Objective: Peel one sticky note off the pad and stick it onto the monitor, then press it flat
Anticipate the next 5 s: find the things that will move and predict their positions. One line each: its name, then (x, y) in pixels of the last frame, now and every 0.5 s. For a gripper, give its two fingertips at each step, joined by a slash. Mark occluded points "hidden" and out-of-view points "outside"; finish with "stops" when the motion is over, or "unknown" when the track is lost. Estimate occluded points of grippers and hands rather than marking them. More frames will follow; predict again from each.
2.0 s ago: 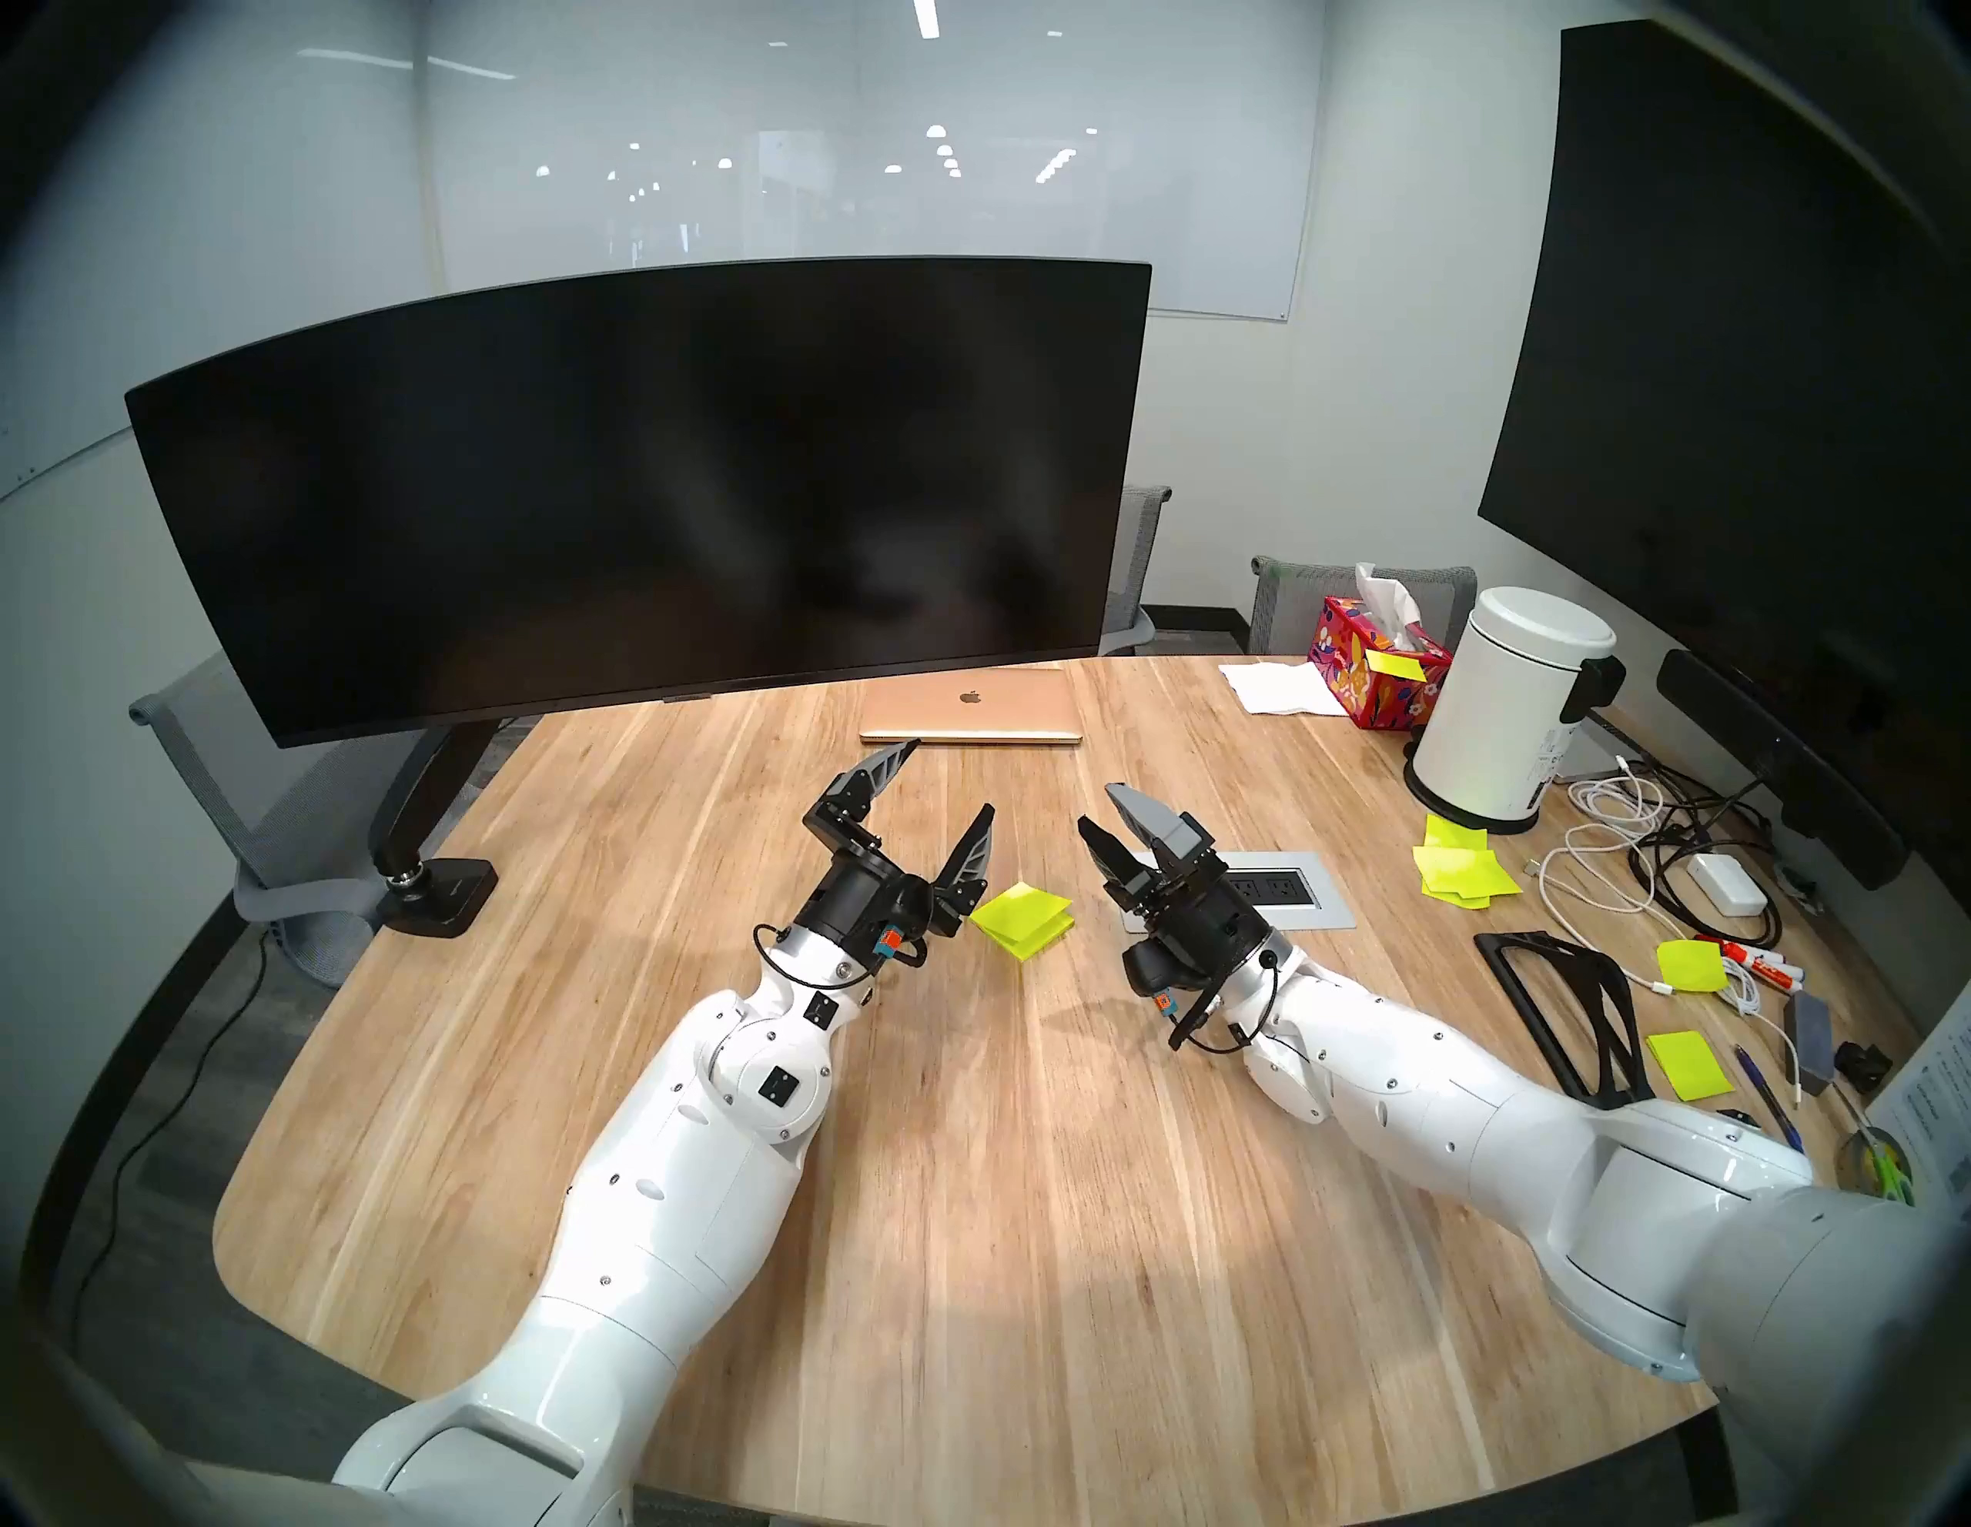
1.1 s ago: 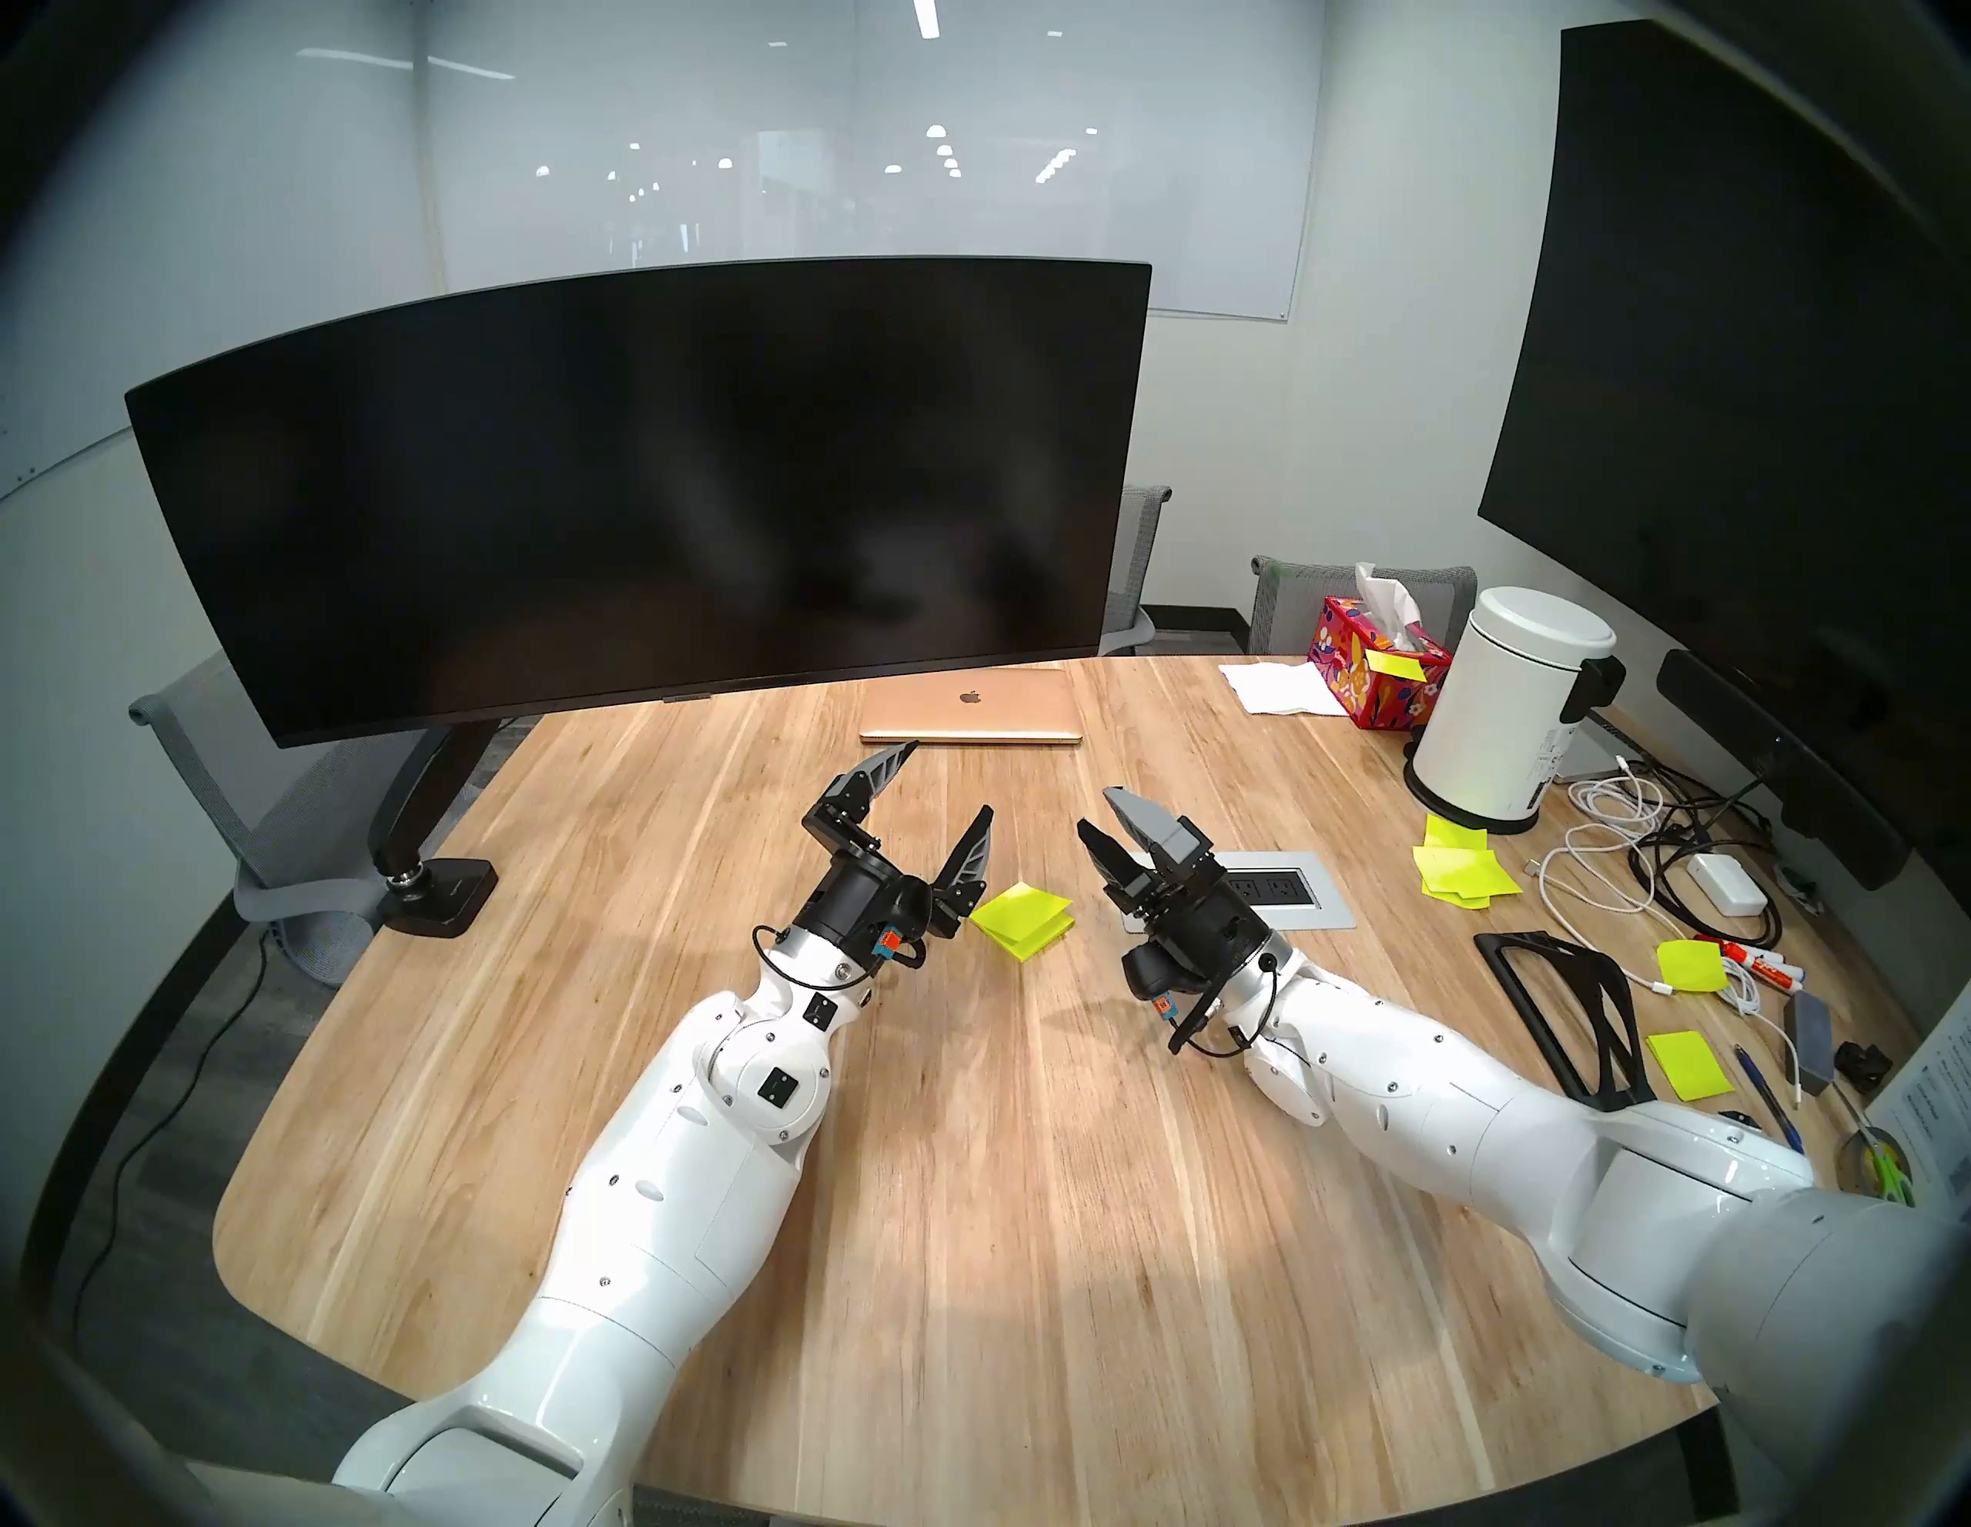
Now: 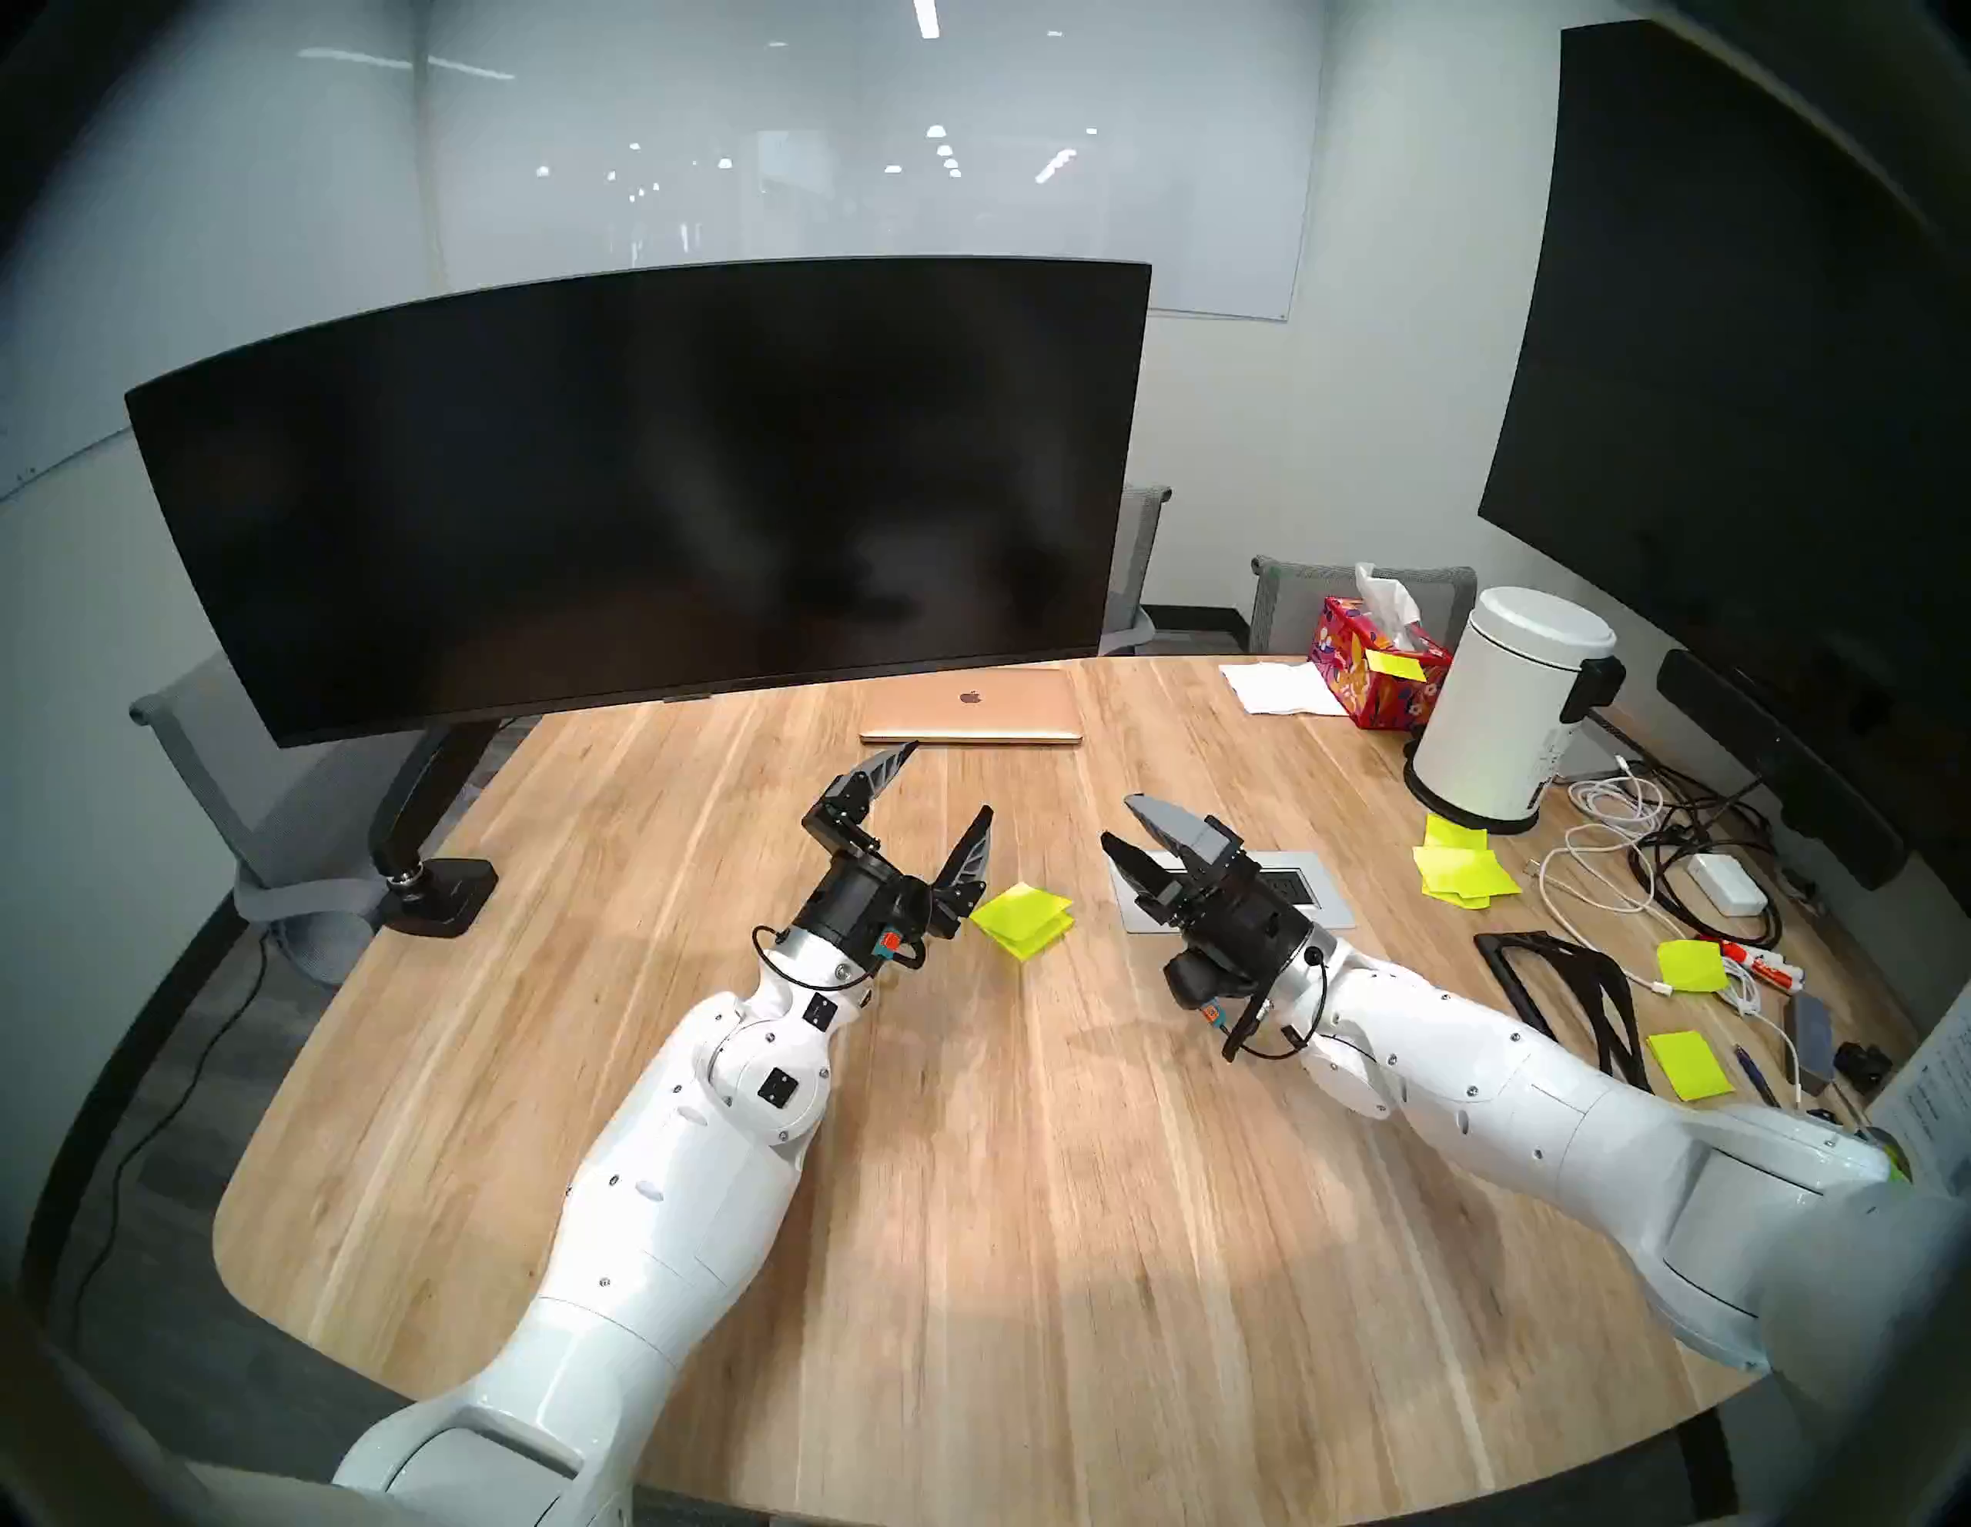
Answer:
robot's right gripper: (1127, 794)/(1106, 829) (1125, 821)/(1109, 854) (1133, 835)/(1117, 872) (1138, 858)/(1127, 901) (1146, 855)/(1137, 901) (1126, 856)/(1126, 908) (1115, 859)/(1121, 912) (1108, 858)/(1119, 913) (1077, 855)/(1089, 910) stops

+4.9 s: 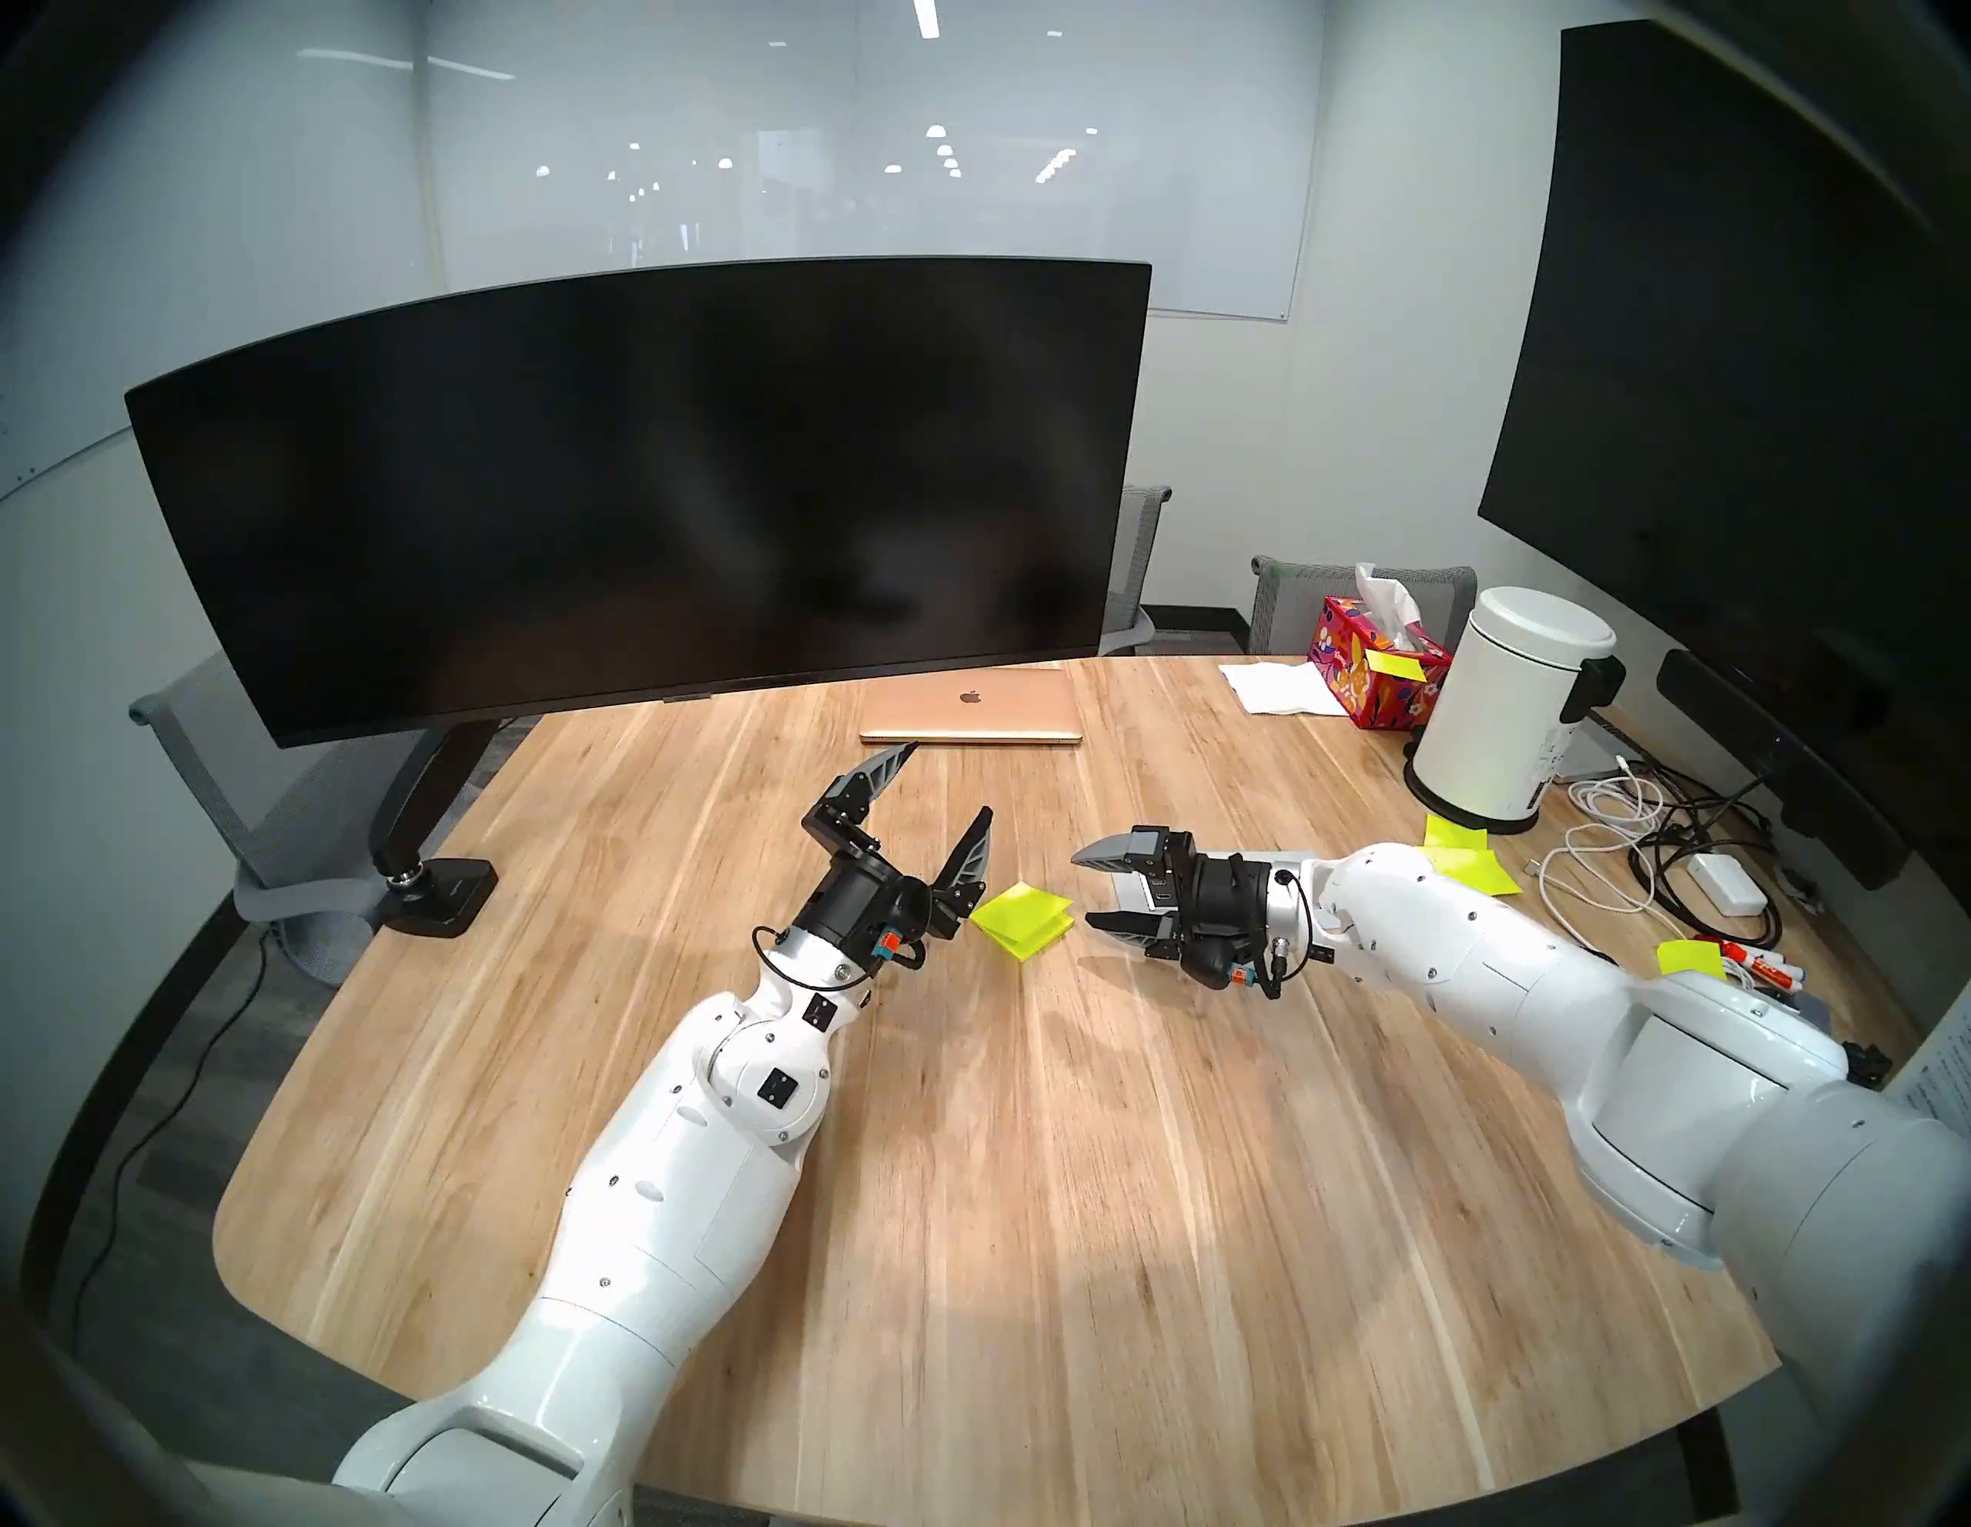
robot's right gripper: (1071, 857)/(1087, 911) (1051, 862)/(1073, 913) (1042, 861)/(1063, 912) (1022, 869)/(1046, 919) (1015, 864)/(1037, 915) (1019, 863)/(1043, 915) (1007, 864)/(1033, 915) (1001, 865)/(1029, 917) (1013, 889)/(1014, 891) stops

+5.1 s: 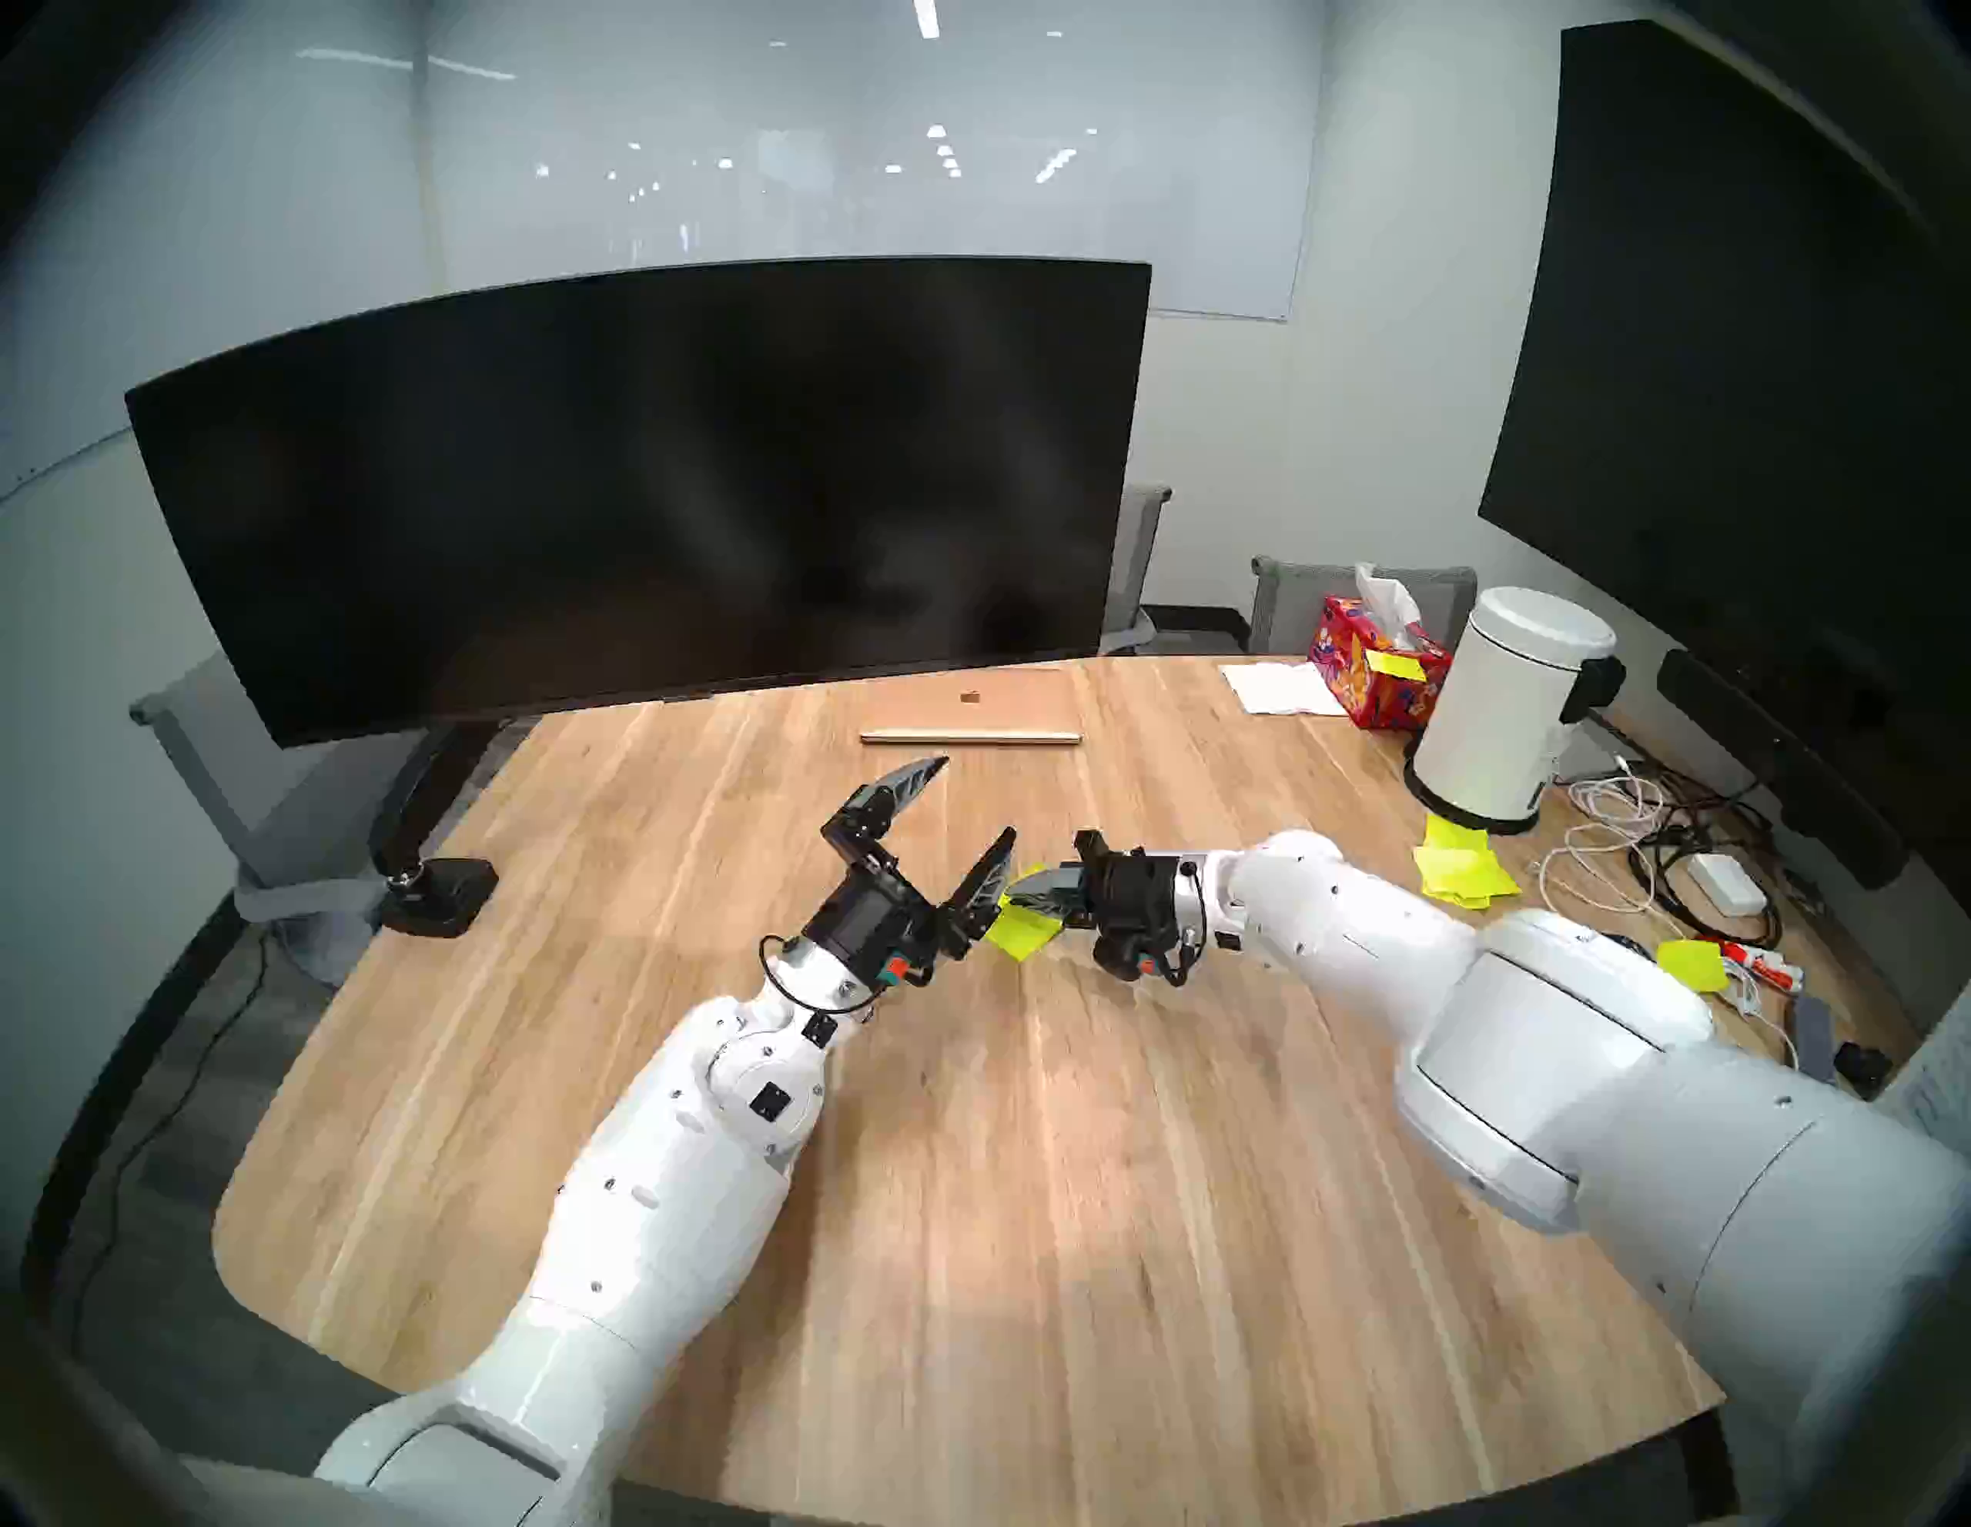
robot's left gripper: (951, 756)/(1012, 825) (893, 762)/(957, 829) (905, 812)/(954, 886) (899, 879)/(901, 882) (906, 899)/(907, 902) (925, 911)/(927, 913) (926, 919)/(927, 921) (938, 925)/(939, 928) (963, 908)/(964, 911) (966, 921)/(966, 924) (972, 928)/(972, 931)
robot's right gripper: (1006, 888)/(1007, 890) (997, 897)/(999, 899) (990, 898)/(991, 899) (978, 896)/(979, 898) (965, 893)/(966, 895) (969, 897)/(971, 898) (983, 898)/(984, 900) stops

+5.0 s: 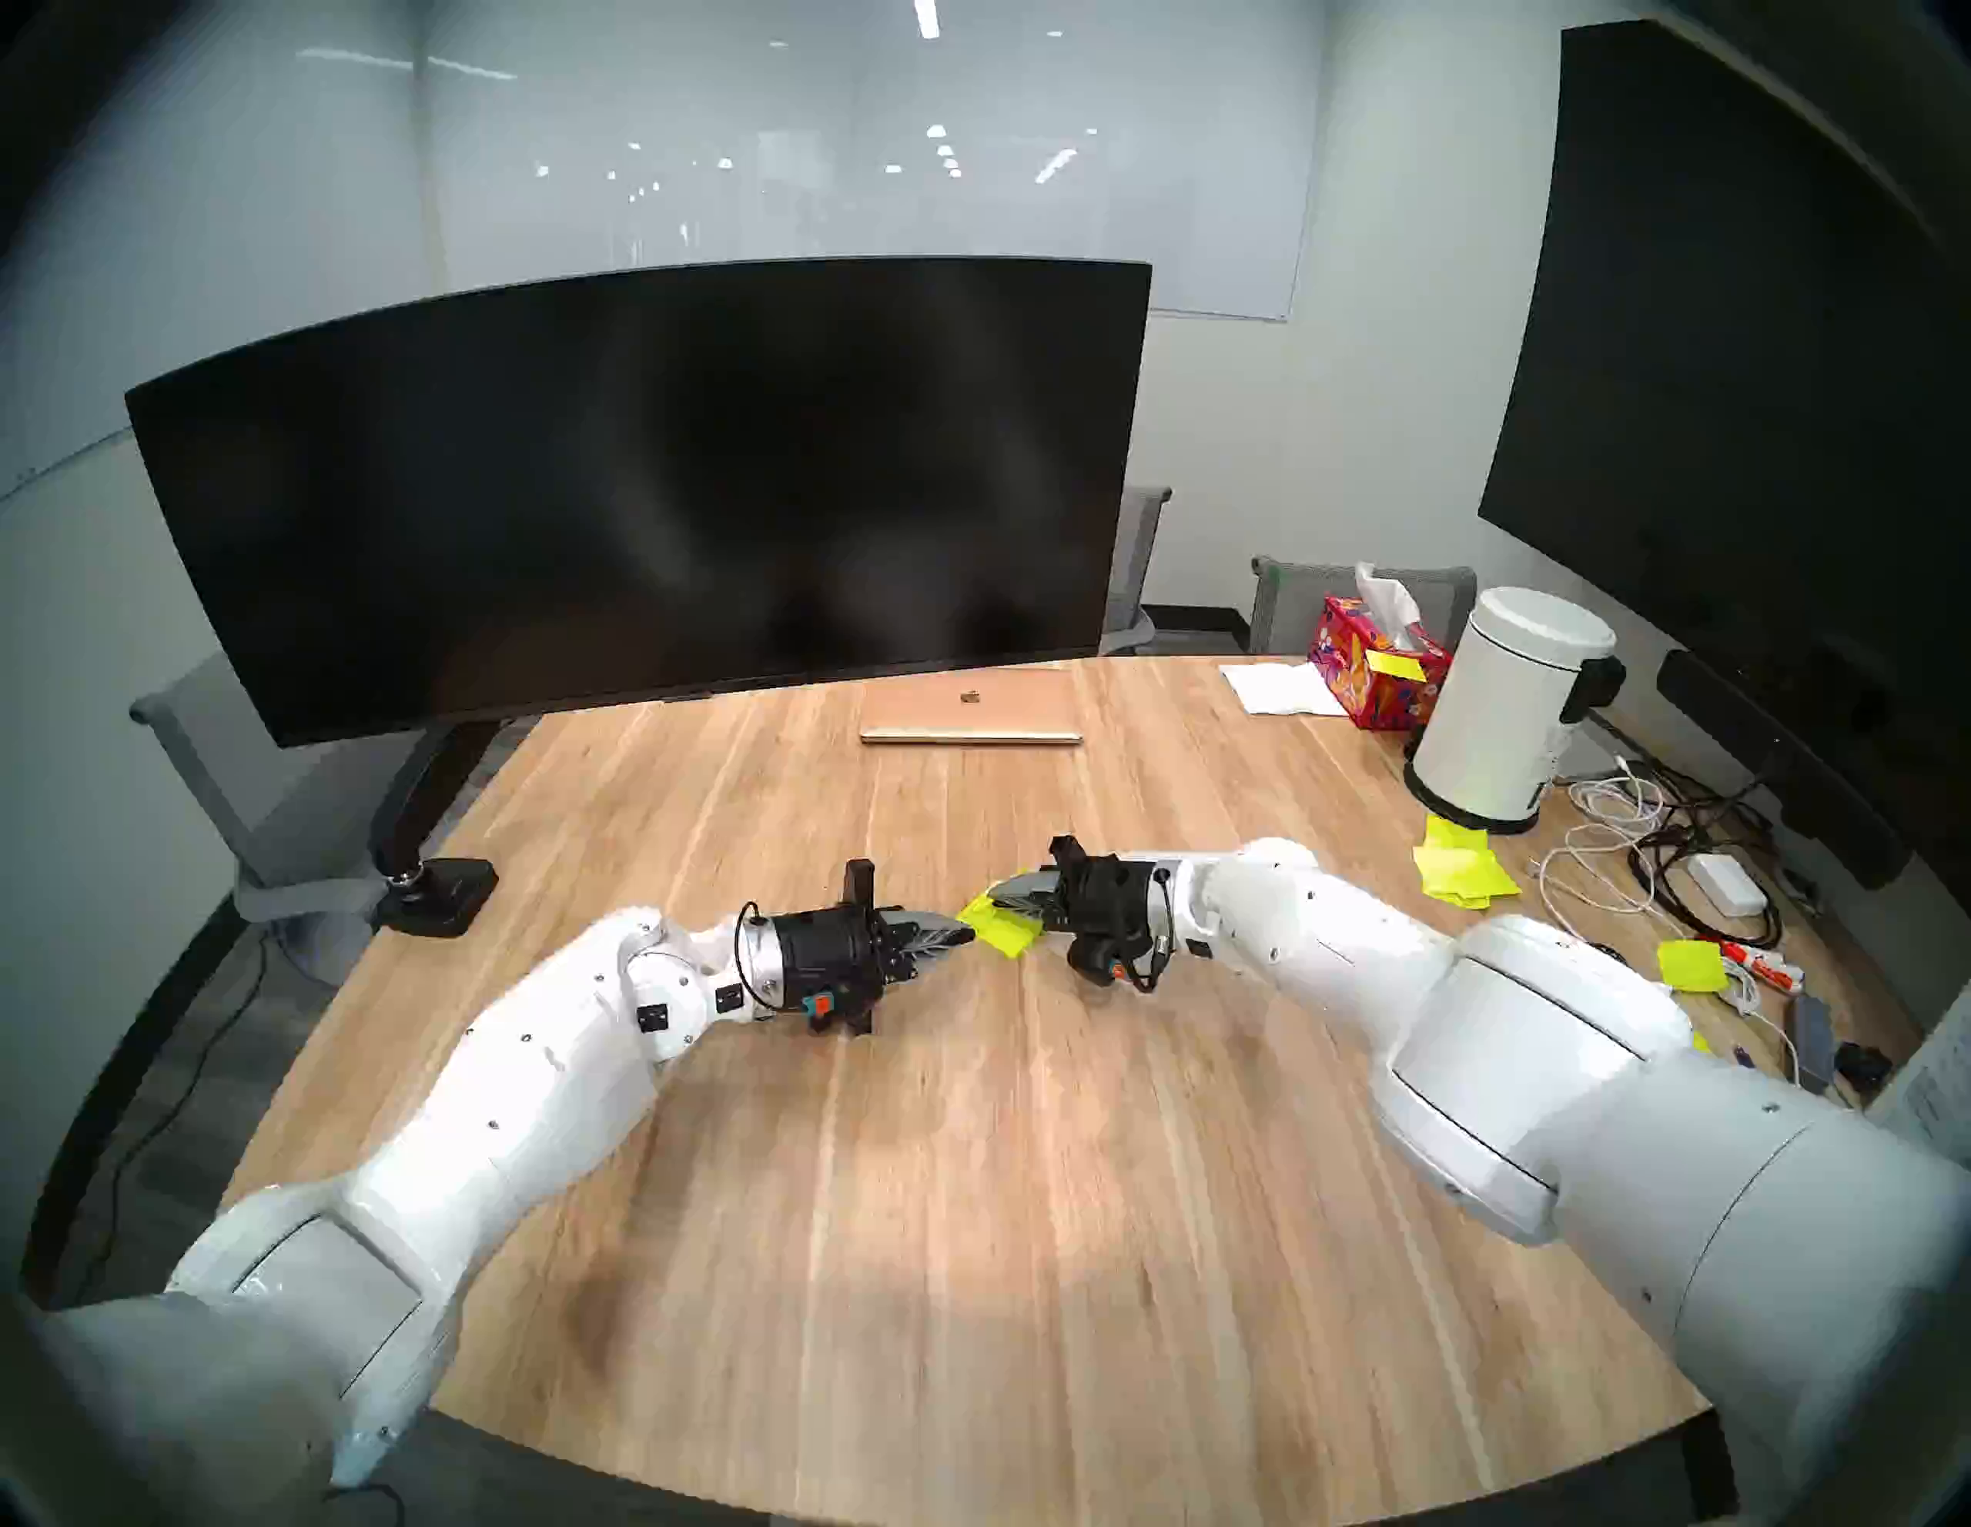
yellow sticky note: (1001, 908) (1001, 908) (1001, 908) (1001, 908) (1001, 908) (1001, 908) (1001, 908) (1003, 906) (1008, 901) (1017, 861) (1026, 749)
robot's left gripper: (972, 928)/(972, 931) (973, 929)/(972, 932) (1003, 910)/(1003, 913) (1006, 920)/(1006, 923) (994, 924)/(994, 927) (996, 912)/(996, 915) (1009, 909)/(1008, 913) (993, 911)/(993, 913) (986, 926)/(985, 929) (995, 923)/(994, 925) (1005, 911)/(1005, 913)
robot's right gripper: (989, 891)/(990, 893) (988, 891)/(989, 893) (989, 890)/(990, 892) (989, 889)/(990, 891) (989, 889)/(990, 891) (992, 886)/(992, 888) (994, 883)/(995, 885) (996, 880)/(997, 882) (1005, 873)/(1006, 875) (1013, 833)/(1013, 836) (1045, 752)/(1044, 754)

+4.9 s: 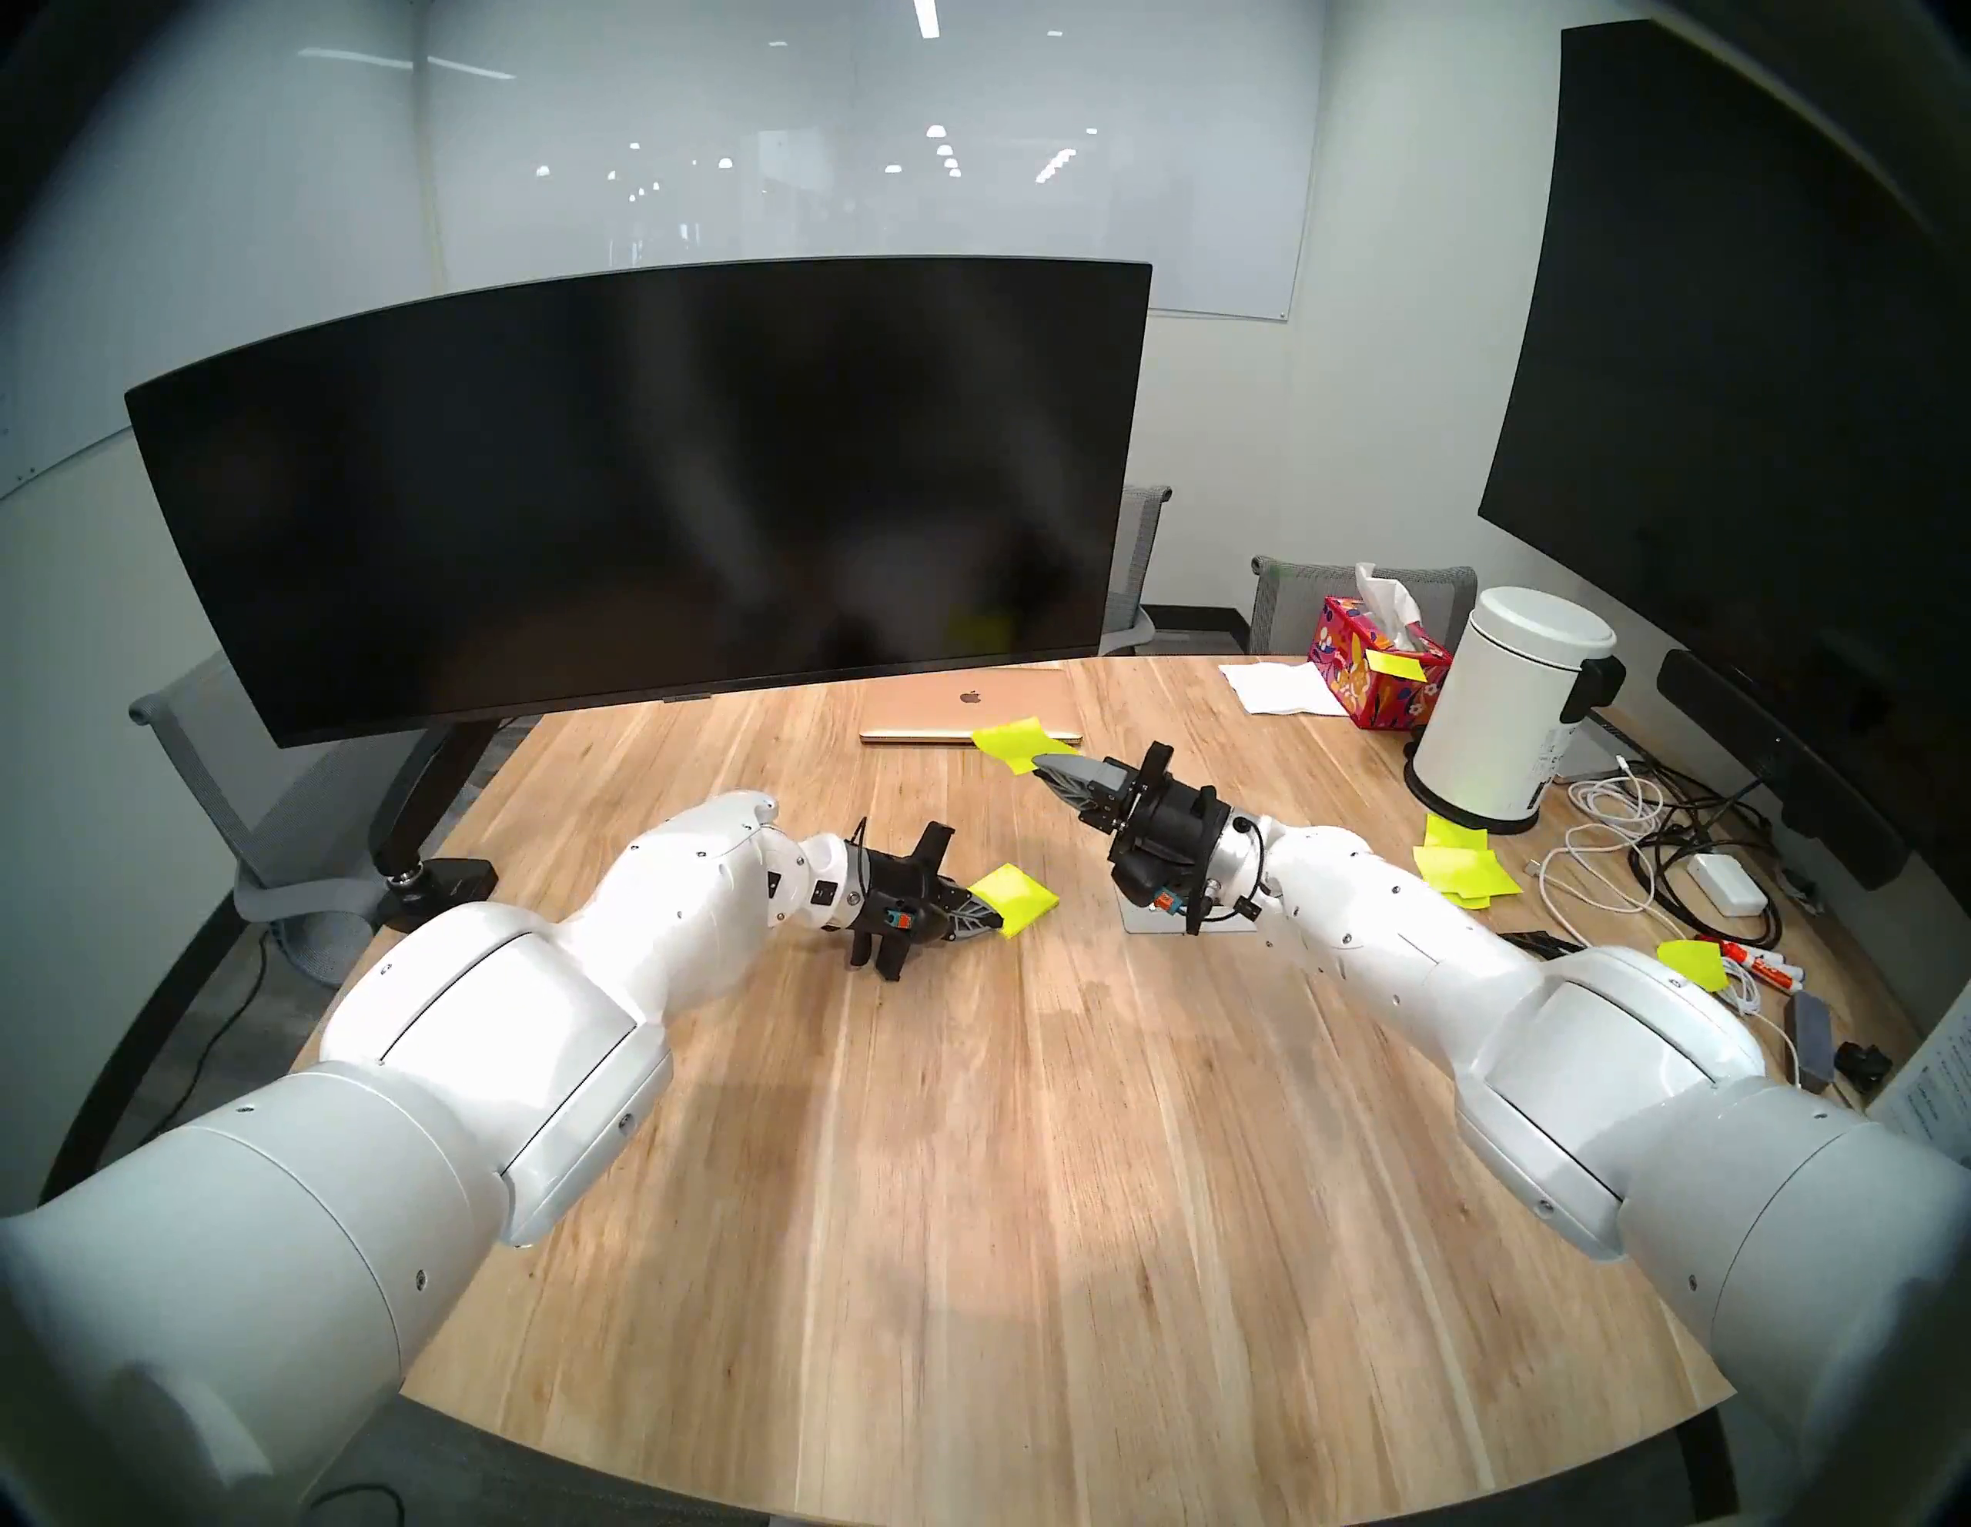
yellow sticky note: (1019, 745) (1052, 767) (1067, 780) (1070, 786) (1077, 790) (1080, 789) (1082, 788) (1102, 803) (1122, 819) (1116, 811) (1129, 792)
robot's left gripper: (1002, 917)/(1001, 920) (1017, 883)/(1017, 886) (993, 861)/(994, 864) (986, 813)/(987, 816) (992, 790)/(993, 793) (946, 794)/(949, 796) (885, 746)/(962, 819) (871, 735)/(948, 805) stops
robot's right gripper: (1033, 757)/(1033, 759) (1074, 775)/(1074, 777) (1080, 790)/(1079, 793) (1082, 795)/(1082, 797) (1094, 805)/(1094, 807) (1095, 800)/(1094, 802) (1095, 808)/(1094, 809) (1100, 822)/(1099, 824) (1135, 832)/(1135, 834) (1120, 833)/(1120, 835) (1128, 813)/(1128, 814)

